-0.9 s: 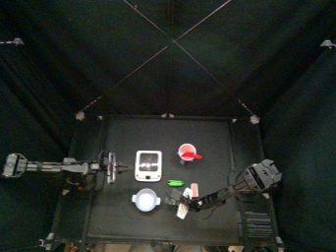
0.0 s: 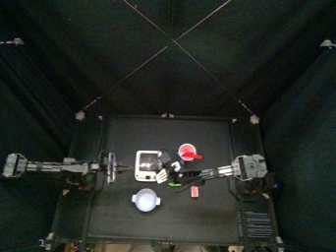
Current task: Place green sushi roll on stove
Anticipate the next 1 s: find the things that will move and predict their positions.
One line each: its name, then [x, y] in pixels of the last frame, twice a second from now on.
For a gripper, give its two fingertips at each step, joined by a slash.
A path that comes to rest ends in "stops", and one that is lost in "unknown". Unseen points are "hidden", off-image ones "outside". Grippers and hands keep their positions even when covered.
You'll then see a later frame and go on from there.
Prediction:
green sushi roll: [156, 166] [152, 159] [150, 158]
right gripper: [154, 168]/[159, 163] [150, 162]/[156, 157] [148, 161]/[154, 156]

